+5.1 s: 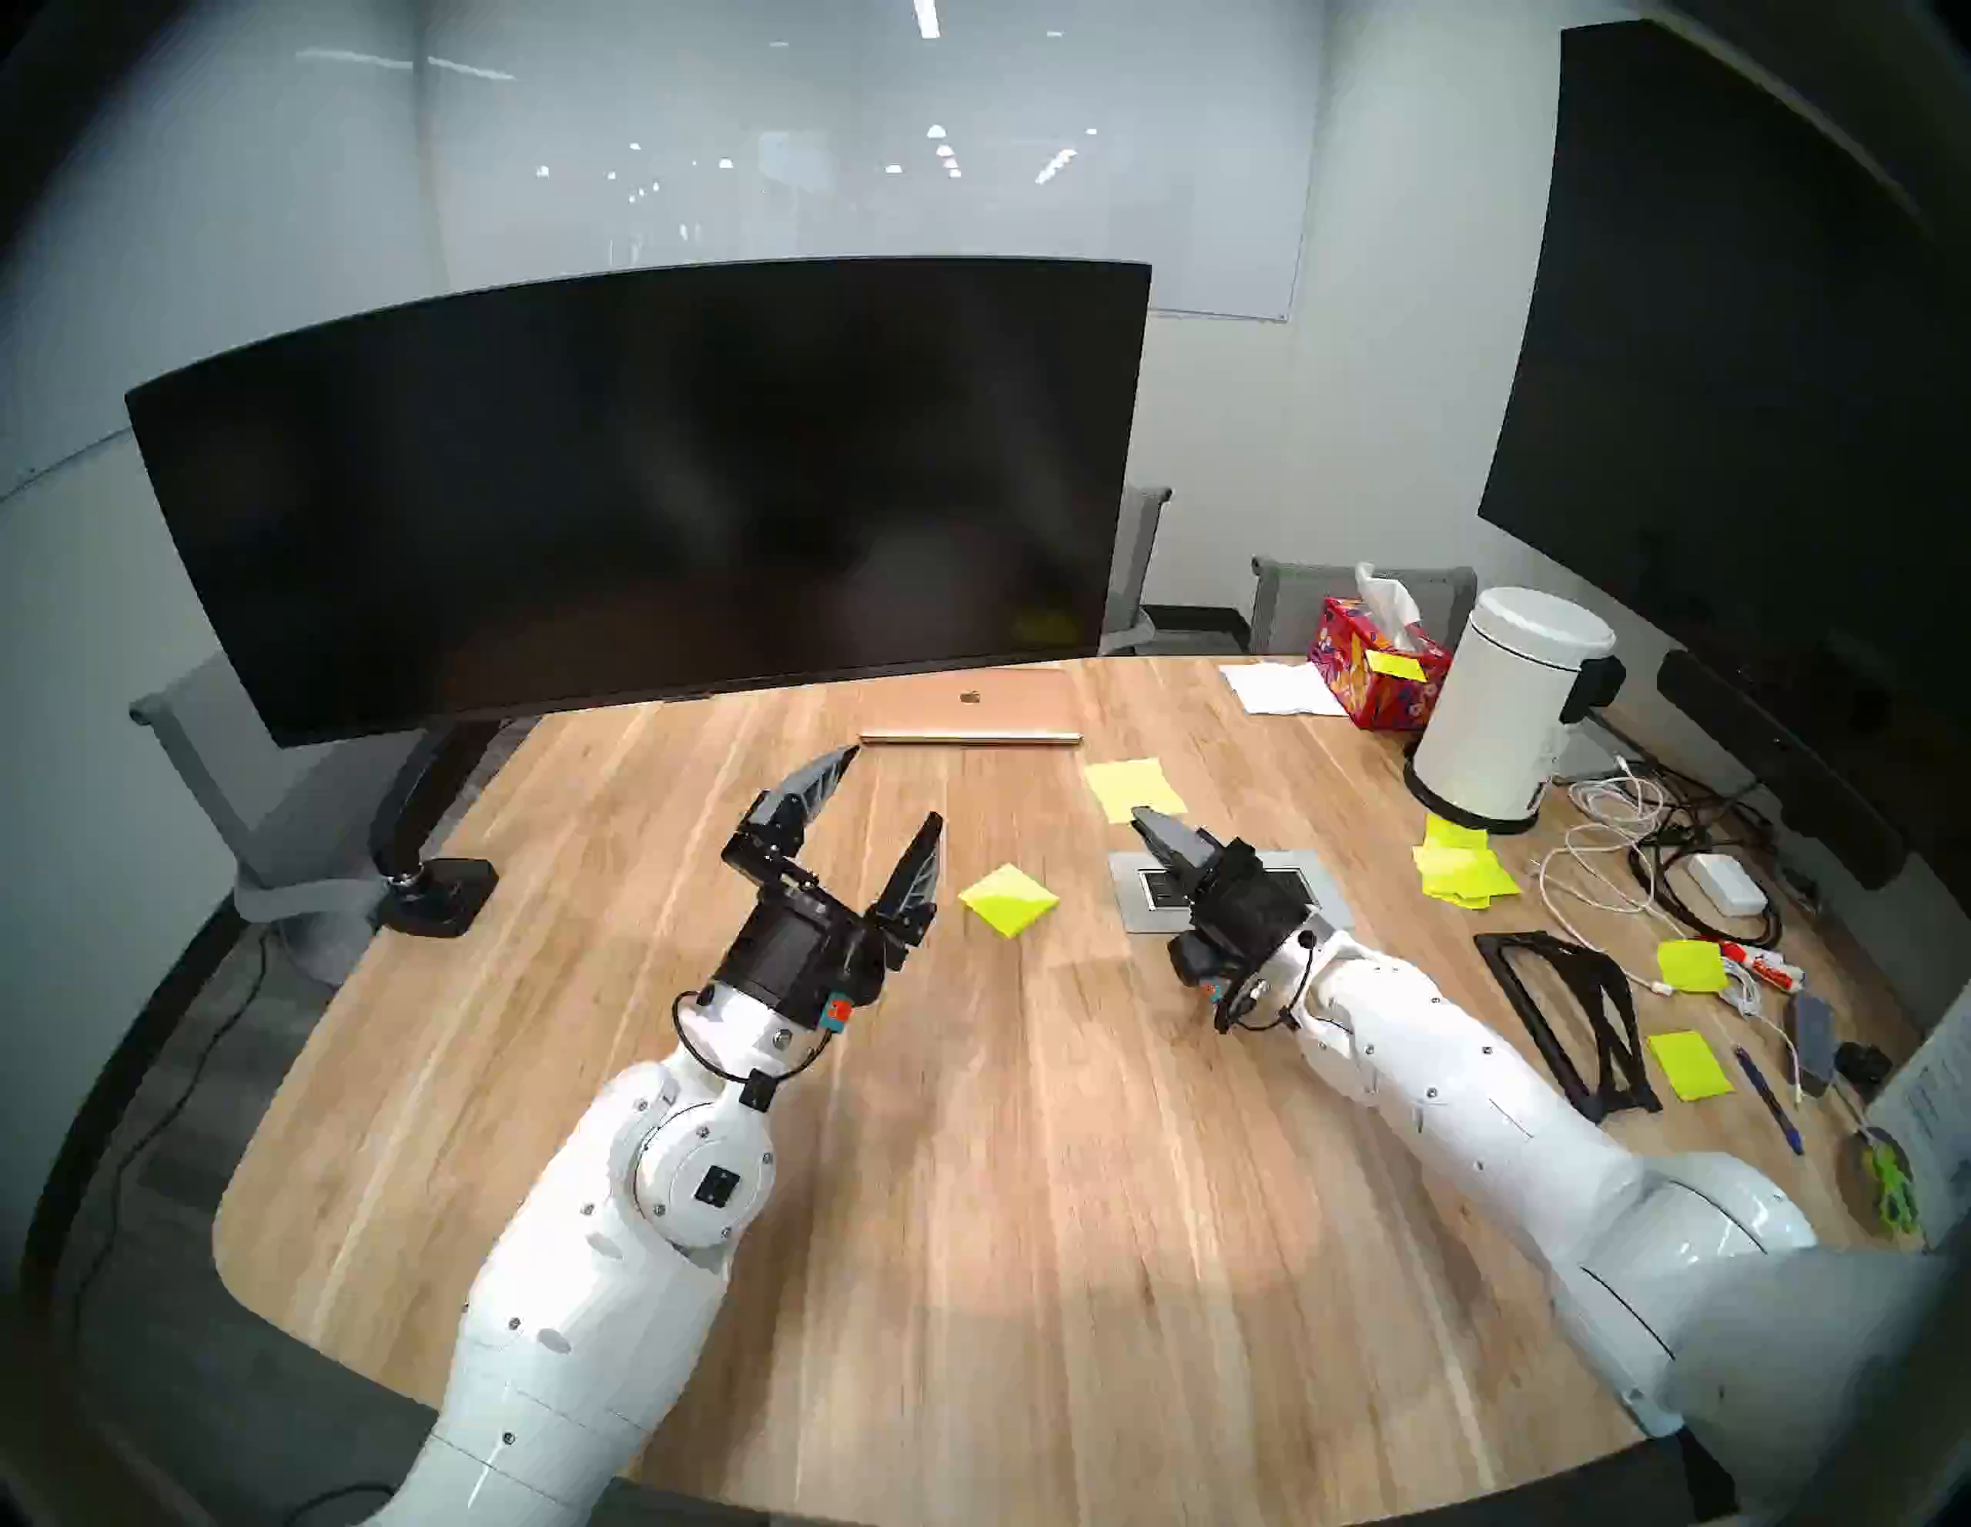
yellow sticky note: (1133, 788) (1136, 736) (1120, 694) (1111, 677) (1100, 654) (1090, 631) (1080, 627) (1071, 623) (1066, 602) (1066, 582) (1068, 586)
robot's right gripper: (1134, 807)/(1134, 809) (1140, 754)/(1139, 755) (1124, 713)/(1124, 715) (1102, 690)/(1102, 691) (1100, 673)/(1100, 674) (1090, 653)/(1089, 654) (1089, 657)/(1088, 658) (1064, 651)/(1063, 652) (1066, 623)/(1066, 624) (1061, 602)/(1061, 603) (1064, 606)/(1064, 607)

